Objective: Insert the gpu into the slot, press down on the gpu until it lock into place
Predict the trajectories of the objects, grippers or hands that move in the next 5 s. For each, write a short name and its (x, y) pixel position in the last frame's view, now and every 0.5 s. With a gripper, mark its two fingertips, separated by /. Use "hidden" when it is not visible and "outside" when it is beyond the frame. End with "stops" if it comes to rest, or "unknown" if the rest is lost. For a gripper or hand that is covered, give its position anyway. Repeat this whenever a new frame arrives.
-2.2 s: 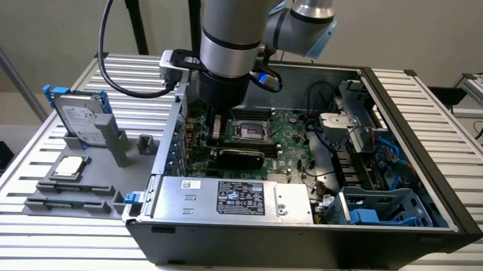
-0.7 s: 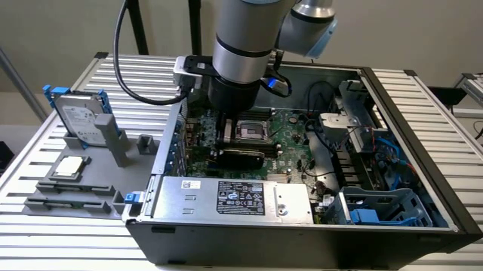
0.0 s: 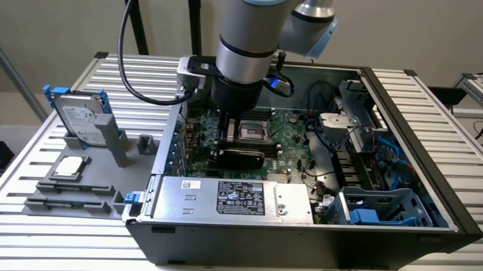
gripper: (223, 145)/(223, 145) (223, 146)/(223, 146) (223, 147)/(223, 147) (224, 144)/(224, 144) (222, 140)/(222, 140) (216, 139)/(216, 140) (210, 139)/(210, 140) (205, 141)/(205, 141) (199, 142)/(199, 142) (195, 143)/(195, 143) (194, 142)/(194, 142)

